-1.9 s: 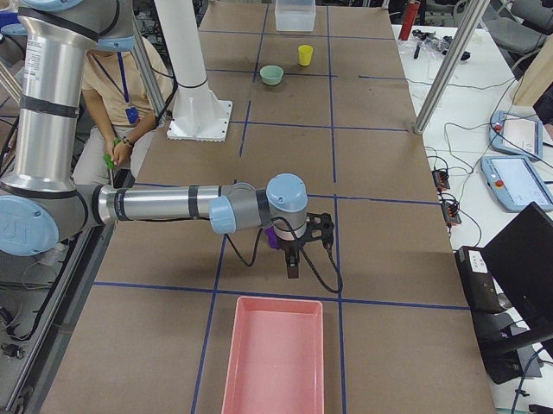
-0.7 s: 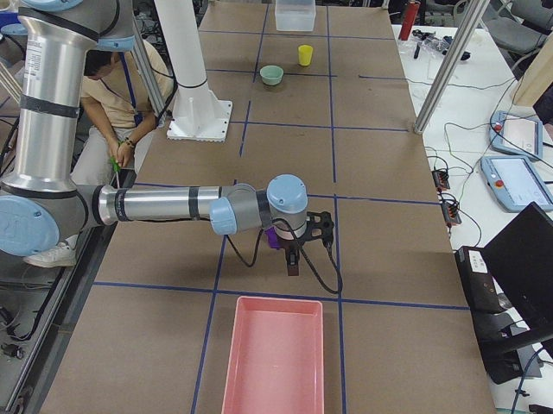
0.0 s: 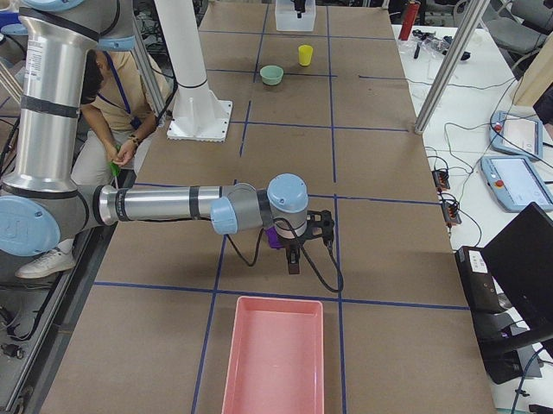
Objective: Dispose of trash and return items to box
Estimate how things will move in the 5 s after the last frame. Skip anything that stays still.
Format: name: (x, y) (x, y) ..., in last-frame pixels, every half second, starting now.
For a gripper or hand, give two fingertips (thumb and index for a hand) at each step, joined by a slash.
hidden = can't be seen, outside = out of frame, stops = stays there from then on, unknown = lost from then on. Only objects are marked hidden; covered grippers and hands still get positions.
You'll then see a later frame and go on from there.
yellow cup: (305, 55) (305, 55) (305, 55) (305, 55) (305, 55) (308, 46) (312, 37) hidden hidden (292, 3) (291, 4)
hand on the left: (116, 158)/(113, 164) (117, 158)/(114, 164) (119, 158)/(116, 165) (122, 156)/(118, 164) (126, 155)/(122, 164) (128, 156)/(124, 165) stops
hand on the right: (118, 157)/(116, 164) outside outside outside (130, 130)/(133, 136) (132, 130)/(135, 136) stops
robot's left gripper: (302, 18)/(298, 23) (304, 31)/(303, 37) (307, 40)/(307, 47) (305, 45)/(305, 53) (302, 52)/(301, 60) (302, 58)/(302, 59) (307, 48)/(307, 48) (321, 10)/(321, 11) outside (294, 5)/(293, 5) (292, 9)/(291, 9)

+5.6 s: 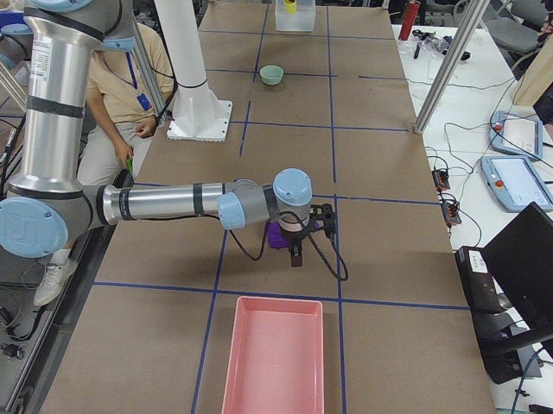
purple cloth: (289, 229) (289, 229) (289, 229) (289, 229) (289, 229) (289, 229) (289, 229) (291, 229) (295, 228) (294, 242) (283, 289)
hand on the left: (131, 156)/(127, 166) (131, 156)/(127, 166) (131, 156)/(127, 166) (130, 156)/(126, 166) (129, 156)/(125, 166) (129, 156)/(125, 166) (131, 156)/(127, 166) (127, 156)/(123, 166) (121, 157)/(117, 166) (117, 156)/(113, 165) (117, 153)/(113, 162)
robot's left gripper: (291, 12)/(290, 12) (291, 12)/(291, 13) (298, 8)/(295, 12) outside/(305, 1) outside outside/(311, 0) (309, 7)/(307, 12) (307, 13)/(305, 18) (299, 26)/(298, 31) (291, 41)/(289, 47) (280, 49)/(278, 56)
robot's right gripper: (293, 235)/(296, 262) (293, 235)/(296, 262) (293, 234)/(296, 261) (294, 222)/(296, 248) (289, 215)/(291, 240) (286, 206)/(285, 228) (283, 211)/(281, 233) (283, 215)/(281, 226) (288, 210)/(288, 211) (292, 228)/(292, 229) (282, 274)/(282, 275)

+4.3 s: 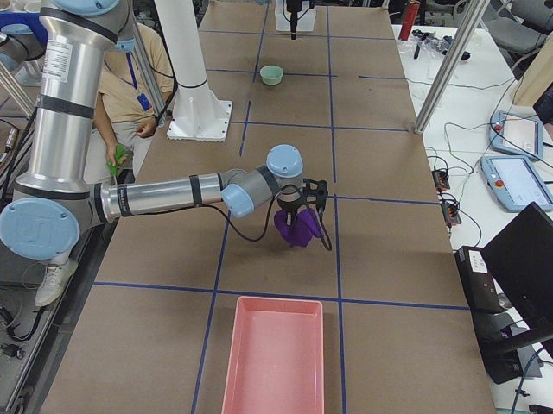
pale green bowl: (271, 75) (271, 75) (271, 75) (271, 75) (271, 75) (271, 75) (272, 75) (277, 70) (289, 47) (300, 24) (298, 13)
purple cloth: (297, 227) (287, 274) (276, 315) (267, 344) (267, 360) (267, 375) (267, 381) stops
robot's left gripper: (294, 36)/(293, 42) (283, 48)/(281, 55) (275, 52)/(272, 59) (277, 60)/(273, 68) (278, 67)/(275, 75) (276, 70)/(274, 77) (275, 74)/(274, 76) (277, 70)/(277, 71) (296, 49)/(296, 49) (302, 23)/(302, 23) outside
robot's right gripper: (294, 216)/(293, 217) (286, 257)/(286, 259) (270, 303)/(270, 305) (262, 337)/(262, 338) (255, 360)/(255, 362) (255, 371)/(255, 376) (263, 347)/(268, 377) (272, 324)/(280, 360) (285, 293)/(294, 325) (293, 265)/(302, 295) (300, 252)/(308, 280)

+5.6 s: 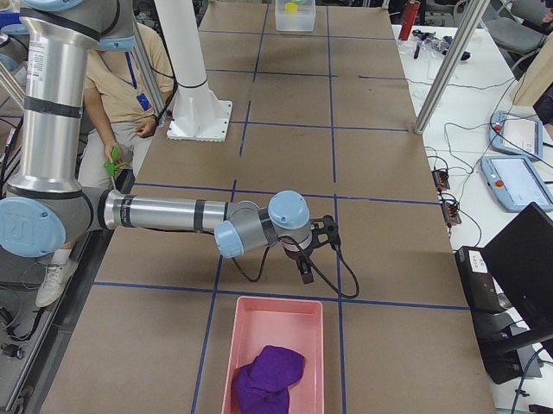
pale green bowl: (296, 0) (296, 0) (298, 0) (300, 0) (302, 6) stops
robot's left gripper: outside outside outside outside outside outside outside/(318, 5) (308, 10)/(305, 17) (302, 11)/(296, 17) stops
robot's right gripper: (300, 250)/(308, 277) (300, 250)/(308, 278) (300, 249)/(308, 277) (300, 249)/(308, 276) (299, 248)/(307, 276) (304, 238)/(307, 267) (305, 237)/(308, 265) (305, 239)/(307, 266) (302, 239)/(303, 267) (298, 241)/(300, 270) (298, 242)/(301, 271)

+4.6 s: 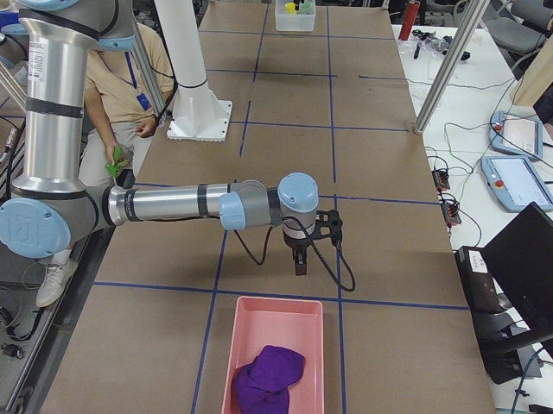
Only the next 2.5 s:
robot's right gripper: (298, 241)/(300, 270) (298, 242)/(301, 271) (299, 241)/(302, 270) (299, 241)/(302, 270) (304, 234)/(308, 262) (302, 229)/(307, 257)

